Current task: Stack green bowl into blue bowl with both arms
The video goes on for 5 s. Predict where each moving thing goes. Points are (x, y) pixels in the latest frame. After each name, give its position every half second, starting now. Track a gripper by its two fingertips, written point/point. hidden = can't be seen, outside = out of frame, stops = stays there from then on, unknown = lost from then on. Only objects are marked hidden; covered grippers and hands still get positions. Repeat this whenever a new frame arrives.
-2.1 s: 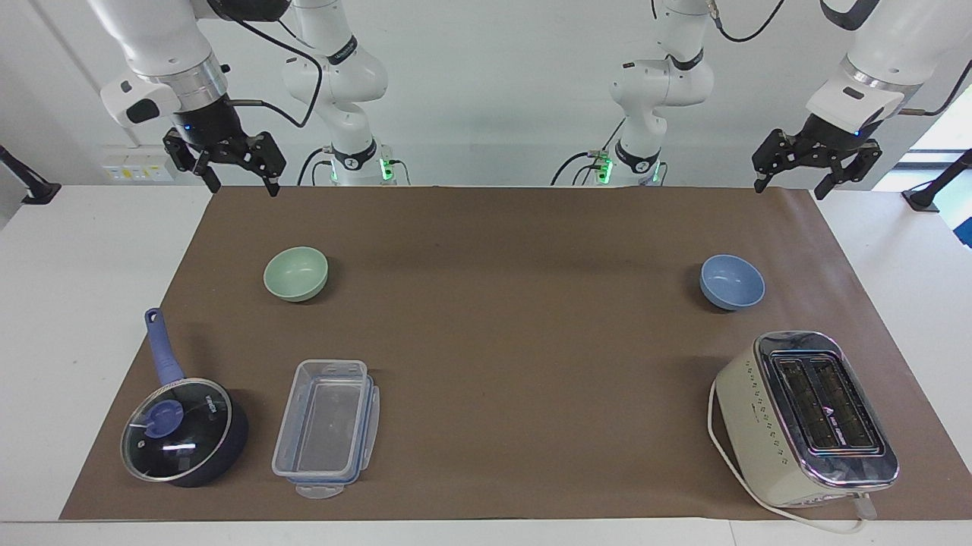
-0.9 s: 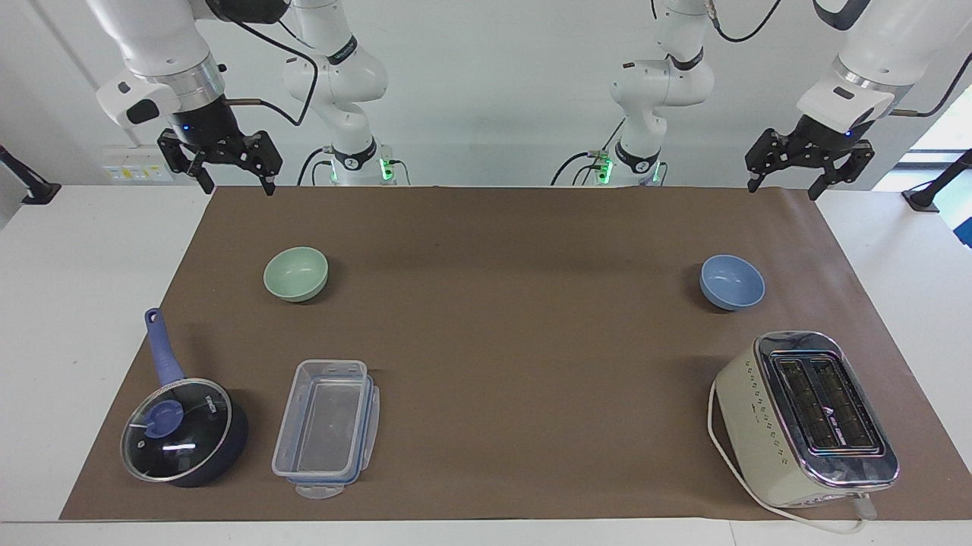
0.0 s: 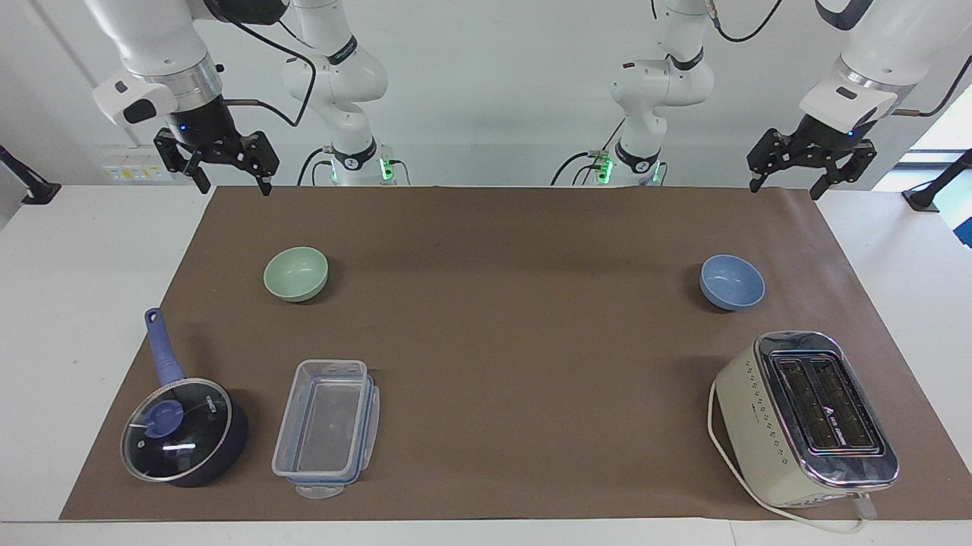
robot's left gripper: (757, 189)/(813, 195) (757, 189)/(813, 195) (757, 189)/(814, 195) (758, 189)/(814, 195) (758, 189)/(815, 196) (759, 190)/(815, 196) (762, 191)/(819, 197) (788, 197)/(845, 204) (809, 230)/(863, 239) (793, 264)/(838, 274) (766, 278)/(801, 287)

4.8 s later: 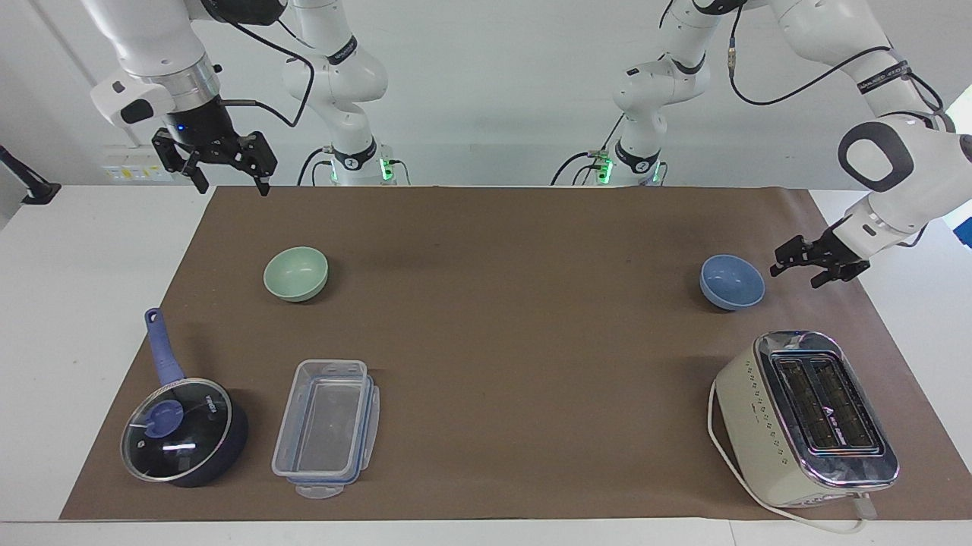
green bowl: (296, 275) (296, 275) (296, 275) (296, 275) (296, 275) (296, 275) (296, 275) (296, 275) (297, 273) (303, 265) (347, 262)
blue bowl: (732, 282) (732, 282) (732, 282) (734, 285) (740, 279) (693, 272) (607, 281) (541, 277) (519, 276) stops
robot's left gripper: (775, 274)/(814, 284) (754, 284)/(783, 292) (748, 291)/(772, 296) (758, 294)/(759, 295) (768, 288)/(769, 288) (722, 282)/(723, 282) (633, 289)/(634, 290) (563, 281)/(564, 281) (544, 279)/(546, 279) (538, 280)/(551, 281) (540, 267)/(580, 270)
robot's right gripper: (206, 189)/(263, 192) (205, 192)/(261, 194) (207, 194)/(263, 197) (220, 223)/(272, 225) (228, 240)/(278, 242) (237, 265)/(282, 266) (246, 276)/(286, 276) (253, 277)/(287, 277) (269, 280)/(272, 280) (262, 265)/(264, 265) (307, 265)/(309, 265)

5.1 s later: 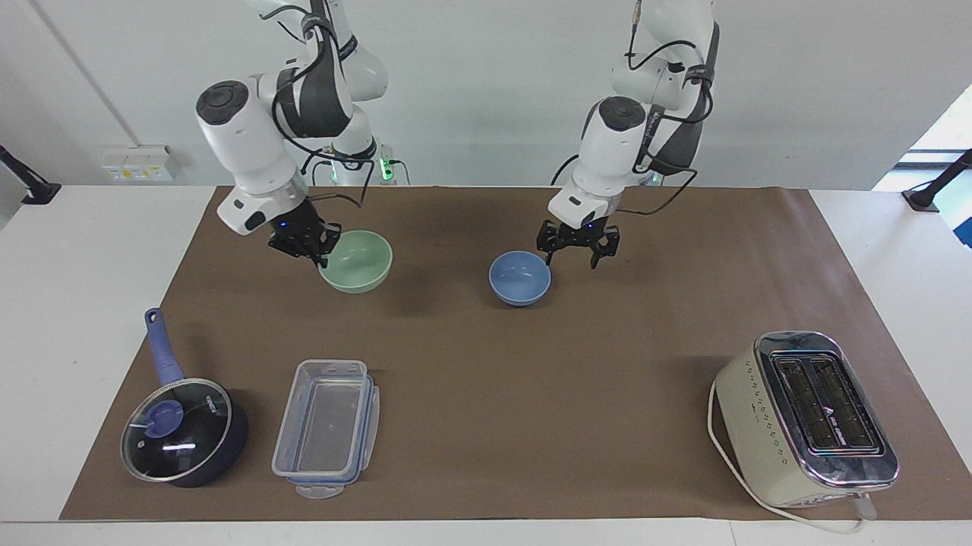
green bowl: (355, 261) (447, 264) (509, 267) (517, 267) stops
robot's left gripper: (551, 263)/(593, 267) (633, 239)/(683, 246) (690, 221)/(743, 229) (728, 214)/(783, 220) (730, 207)/(784, 214) (742, 198)/(796, 204) stops
robot's right gripper: (325, 265)/(327, 265) (411, 264)/(413, 264) (474, 266)/(476, 266) (488, 268)/(490, 268) (489, 265)/(491, 265) (490, 269)/(492, 269) (489, 271)/(491, 271) (480, 270)/(501, 271) (436, 271)/(479, 274) (352, 250)/(397, 257) (284, 207)/(334, 213)

